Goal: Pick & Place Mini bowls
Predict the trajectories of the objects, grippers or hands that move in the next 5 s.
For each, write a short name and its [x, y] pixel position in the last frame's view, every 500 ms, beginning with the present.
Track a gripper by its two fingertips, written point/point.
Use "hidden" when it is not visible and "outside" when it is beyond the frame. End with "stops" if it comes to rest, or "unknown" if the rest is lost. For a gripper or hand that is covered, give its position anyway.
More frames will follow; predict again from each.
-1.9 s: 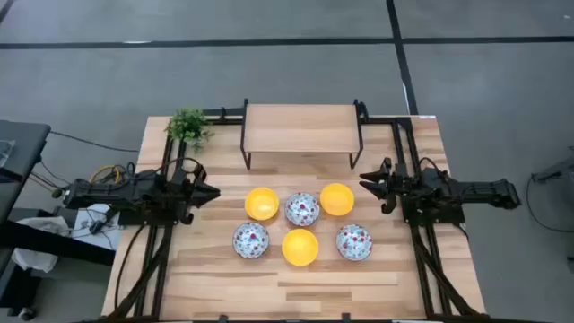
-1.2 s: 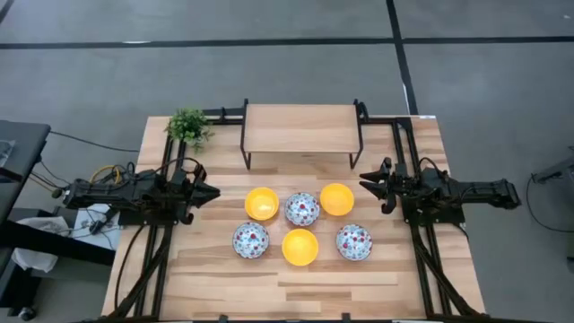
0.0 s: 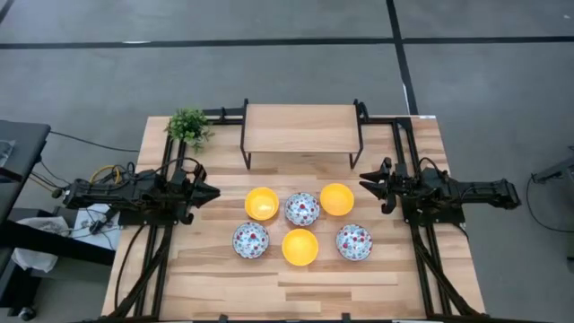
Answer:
robot's right gripper: [359, 182]/[359, 176] [363, 178]/[362, 173] [369, 167]/[367, 163] [378, 165]/[376, 160] [367, 184]/[365, 179] [369, 209]/[371, 205] [382, 231]/[387, 227] [374, 241]/[380, 238] [367, 244]/[374, 241] [367, 244]/[372, 242] [367, 245]/[370, 244]

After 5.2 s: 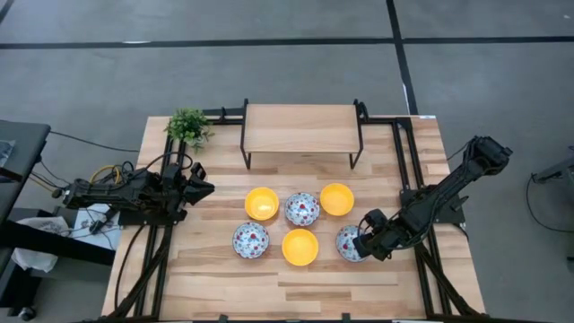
red floral-patterned bowl: [354, 243] [351, 243] [348, 242] [344, 241] [317, 199] [298, 156] [292, 140] [286, 139] [282, 138] stops
robot's left gripper: [215, 188]/[214, 190] [215, 188]/[214, 190] [215, 188]/[214, 190] [214, 185]/[213, 188] [221, 185]/[220, 187] [244, 168]/[244, 171] [264, 152]/[265, 155] [261, 142]/[264, 148] stops
robot's right gripper: [368, 246]/[370, 245] [367, 248]/[370, 246] [367, 246]/[367, 246] [358, 234]/[358, 234] [330, 185]/[330, 185] [313, 150]/[313, 150] [312, 138]/[312, 138] [305, 138]/[305, 138] stops

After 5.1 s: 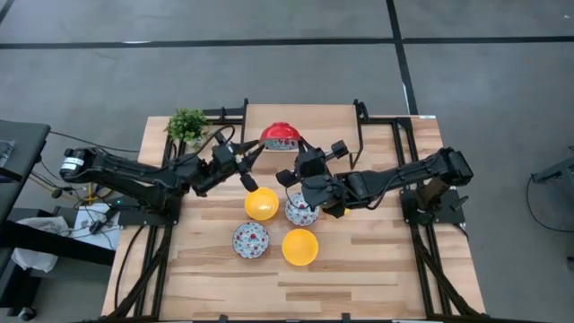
red floral-patterned bowl: [280, 136] [280, 134] [281, 132] [281, 132] [280, 134] [279, 136] [278, 138] [275, 134] [270, 120] [270, 108] [275, 109]
robot's left gripper: [261, 140]/[264, 145] [263, 140]/[264, 143] [264, 136]/[265, 137] [265, 136]/[266, 140] [265, 136]/[265, 137] [263, 135]/[264, 135] [263, 134]/[263, 134] [261, 129]/[261, 129] [257, 113]/[257, 113] [263, 98]/[263, 98] [262, 105]/[262, 105]
robot's right gripper: [300, 137]/[300, 137] [299, 137]/[299, 137] [299, 138]/[299, 138] [298, 138]/[298, 138] [296, 139]/[296, 139] [289, 144]/[293, 141] [285, 150]/[297, 140] [291, 159]/[304, 146] [327, 141]/[338, 131] [345, 134]/[355, 126] [371, 142]/[375, 137]

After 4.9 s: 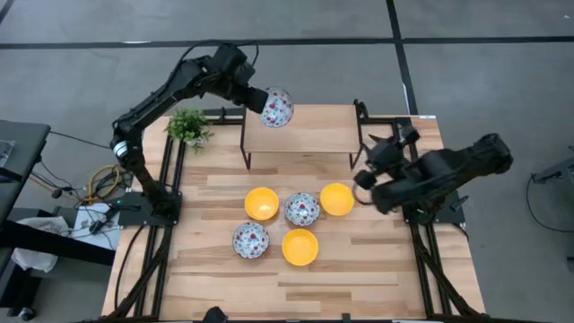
red floral-patterned bowl: [275, 108] [274, 114] [270, 116] [271, 115] [271, 118] [269, 115] [270, 116] [271, 118] stops
robot's left gripper: [262, 103]/[262, 103] [260, 109]/[260, 109] [257, 112]/[257, 112] [257, 112]/[257, 112] [257, 116]/[257, 116] [253, 116]/[253, 116] [257, 119]/[258, 119] stops
robot's right gripper: [365, 142]/[370, 136] [385, 143]/[387, 141] [389, 142]/[390, 142] [371, 144]/[372, 143] [362, 151]/[362, 150] [356, 153]/[356, 152] [350, 154]/[351, 153] stops

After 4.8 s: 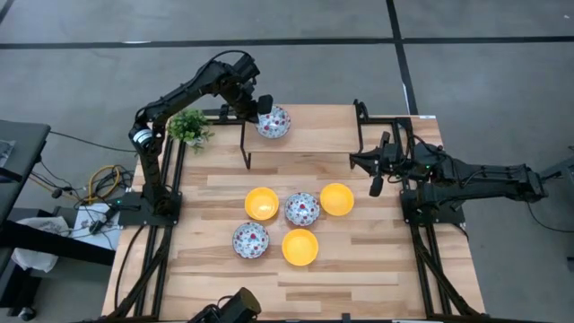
robot's left gripper: [257, 123]/[258, 123] [257, 123]/[259, 123] [257, 123]/[259, 123] [258, 122]/[260, 122] [256, 122]/[261, 122] [248, 115]/[253, 116] [226, 176]/[231, 181] [223, 207]/[227, 212] [235, 227]/[240, 230] stops
robot's right gripper: [349, 157]/[350, 156] [349, 157]/[350, 156] [349, 158]/[349, 157] [349, 158]/[349, 157] [349, 158]/[349, 157] [349, 158]/[349, 157] [349, 160]/[349, 159] [353, 156]/[353, 155] [361, 157]/[361, 156] [366, 161]/[366, 160] [365, 162]/[366, 161]

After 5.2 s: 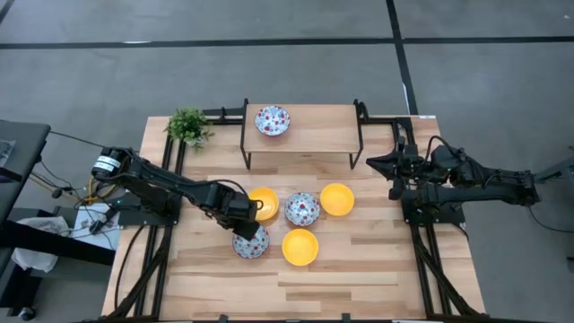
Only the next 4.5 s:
red floral-patterned bowl: [251, 240] [251, 240] [252, 241] [253, 244] [257, 201] [263, 148] [271, 94] [265, 78] [263, 88] [273, 100]
robot's left gripper: [236, 227]/[241, 230] [237, 227]/[242, 230] [237, 228]/[240, 230] [236, 235]/[237, 235] [252, 219]/[252, 219] [256, 157]/[256, 157] [262, 95]/[262, 95] [238, 82]/[238, 82] [259, 97]/[259, 97] [256, 101]/[256, 101]

